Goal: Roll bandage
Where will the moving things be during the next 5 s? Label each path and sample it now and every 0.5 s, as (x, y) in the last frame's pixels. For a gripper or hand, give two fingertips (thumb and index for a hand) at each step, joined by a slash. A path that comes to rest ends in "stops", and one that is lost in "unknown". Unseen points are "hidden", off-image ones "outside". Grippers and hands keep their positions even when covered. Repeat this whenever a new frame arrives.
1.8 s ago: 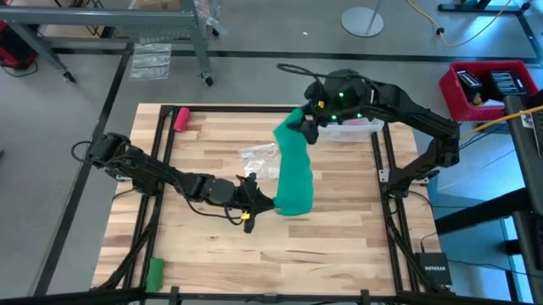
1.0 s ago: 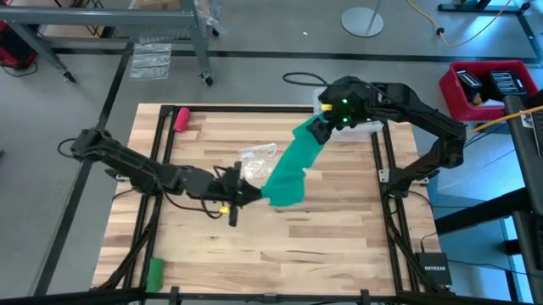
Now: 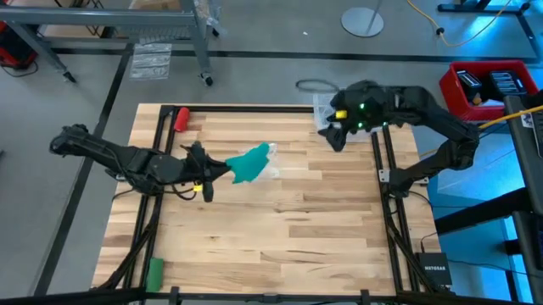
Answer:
green bandage: (250, 163) (261, 167) (262, 181) (269, 179) (270, 178) (265, 183) (261, 183) (258, 184) (257, 186) (262, 184) (274, 170)
robot's left gripper: (232, 166)/(232, 167) (233, 168)/(233, 169) (232, 178)/(232, 179) (233, 170)/(233, 172) (243, 180)/(243, 181) (243, 184)/(243, 185) (240, 181)/(240, 182) (240, 183)/(240, 185) (240, 183)/(240, 185) (240, 184)/(240, 185) (237, 199)/(237, 200)
robot's right gripper: (318, 135)/(327, 122) (301, 168)/(304, 151) (286, 152)/(292, 137) (274, 207)/(270, 189) (269, 145)/(272, 123) (292, 144)/(294, 125) (296, 189)/(300, 169) (277, 203)/(279, 184) (274, 195)/(275, 186) (278, 191)/(278, 191) (294, 123)/(294, 123)

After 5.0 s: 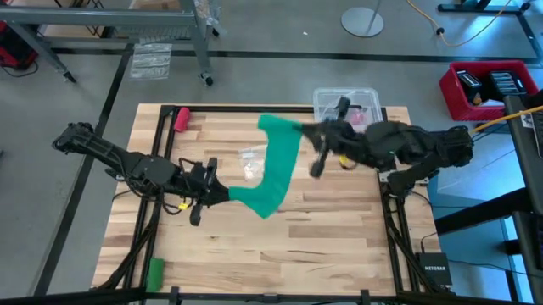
green bandage: (274, 170) (275, 176) (270, 189) (261, 186) (264, 186) (262, 186) (270, 176) (279, 169) (287, 175) (283, 178) (277, 180)
human hand: outside outside outside outside outside outside (64, 53)/(75, 54) (54, 116)/(69, 114) (32, 196)/(37, 206) outside outside
robot's left gripper: (237, 199)/(237, 200) (225, 222)/(224, 223) (223, 215)/(222, 216) (231, 192)/(231, 193) (243, 189)/(242, 190) (242, 191)/(241, 192) (240, 200)/(240, 201) (247, 191)/(247, 192) (251, 178)/(251, 179) (245, 205)/(245, 206) (242, 222)/(242, 223)
robot's right gripper: (294, 123)/(294, 123) (311, 124)/(318, 113) (331, 147)/(339, 131) (314, 170)/(318, 151) (268, 193)/(269, 173) (262, 184)/(262, 180) (286, 148)/(286, 147) (299, 146)/(299, 146) (308, 160)/(308, 160) (296, 127)/(296, 127) (286, 128)/(286, 128)

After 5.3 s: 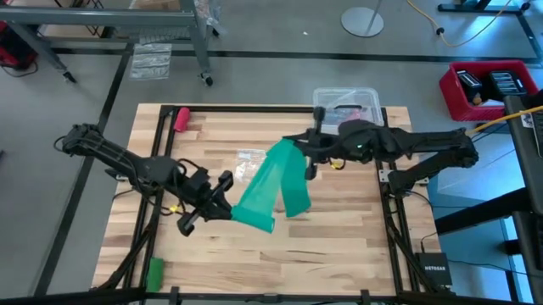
green bandage: (275, 185) (272, 183) (274, 179) (272, 179) (262, 182) (260, 184) (261, 185) (261, 179) (260, 172) (264, 175) (274, 190)
robot's left gripper: (236, 221)/(235, 222) (231, 198)/(230, 199) (235, 181)/(235, 183) (235, 179)/(234, 180) (231, 175)/(231, 177) (232, 175)/(232, 177) (234, 177)/(234, 178) (224, 167)/(223, 168) (229, 153)/(230, 154) (232, 146)/(233, 147) (239, 151)/(240, 152)
robot's right gripper: (283, 137)/(283, 137) (276, 155)/(276, 155) (276, 158)/(277, 151) (288, 156)/(290, 132) (296, 171)/(296, 148) (284, 196)/(285, 175) (268, 191)/(267, 178) (284, 177)/(284, 177) (284, 196)/(284, 196) (291, 218)/(291, 218) (301, 228)/(301, 228)

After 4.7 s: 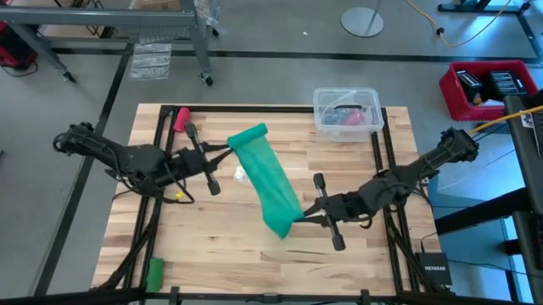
green bandage: (267, 178) (279, 197) (270, 194) (264, 189) (264, 193) (265, 196) (264, 197) (264, 197) (262, 199) (275, 212) (291, 227)
robot's left gripper: (236, 145)/(237, 146) (239, 153)/(239, 154) (239, 155)/(239, 157) (237, 150)/(238, 151) (236, 163)/(236, 165) (236, 165)/(236, 166) (236, 168)/(237, 169) (236, 162)/(236, 163) (232, 154)/(232, 156) (235, 163)/(236, 165) (251, 183)/(251, 184)
robot's right gripper: (294, 223)/(294, 223) (305, 228)/(305, 228) (296, 229)/(295, 225) (296, 224)/(294, 205) (288, 192)/(289, 178) (279, 198)/(278, 184) (270, 195)/(269, 183) (273, 208)/(273, 207) (288, 253)/(288, 252) (306, 269)/(306, 269) (313, 256)/(313, 256)

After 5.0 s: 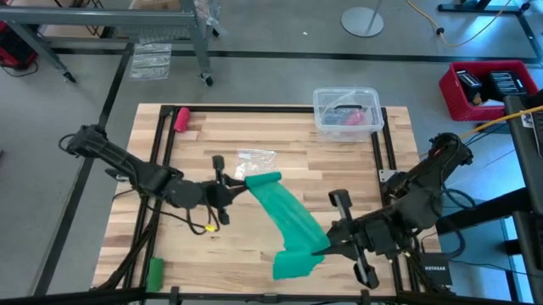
green bandage: (291, 227) (282, 199) (276, 171) (274, 169) (270, 183) (273, 185) (266, 212) (260, 213) (257, 196) (259, 197) (263, 195)
robot's left gripper: (251, 183)/(251, 184) (259, 218)/(259, 219) (256, 231)/(256, 232) (256, 232)/(255, 234) (253, 242)/(253, 243) (257, 233)/(256, 234) (256, 234)/(256, 235) (244, 212)/(244, 213) (241, 196)/(241, 197) (241, 196)/(241, 197) (239, 200)/(239, 201)
robot's right gripper: (313, 256)/(313, 256) (294, 185)/(294, 185) (288, 104)/(290, 102) (277, 100)/(285, 92) (265, 132)/(270, 125) (284, 141)/(290, 132) (282, 127)/(289, 117) (311, 158)/(314, 141) (286, 193)/(288, 176) (274, 210)/(272, 195) (275, 179)/(275, 179)

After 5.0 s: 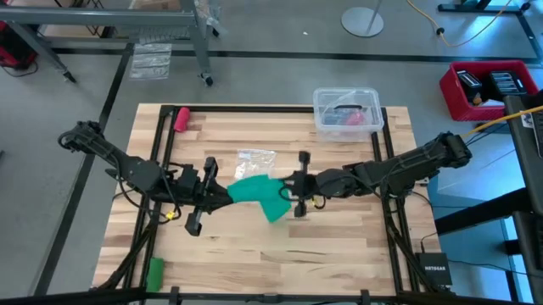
green bandage: (263, 195) (264, 184) (270, 180) (266, 181) (260, 180) (262, 170) (259, 169) (269, 183) (289, 195) (307, 197) (291, 169)
robot's left gripper: (239, 200)/(239, 201) (230, 218)/(230, 220) (223, 231)/(222, 233) (219, 240)/(218, 242) (213, 205)/(212, 206) (219, 171)/(219, 173) (218, 150)/(219, 152) (222, 147)/(223, 149) (236, 154)/(237, 156) (264, 197)/(264, 198) (270, 231)/(269, 232)
robot's right gripper: (275, 179)/(275, 179) (302, 132)/(302, 132) (309, 120)/(309, 120) (319, 105)/(319, 105) (298, 144)/(298, 144) (296, 176)/(296, 176) (301, 198)/(301, 198) (310, 229)/(309, 229) (325, 230)/(325, 230) (332, 170)/(332, 170) (297, 107)/(297, 107)

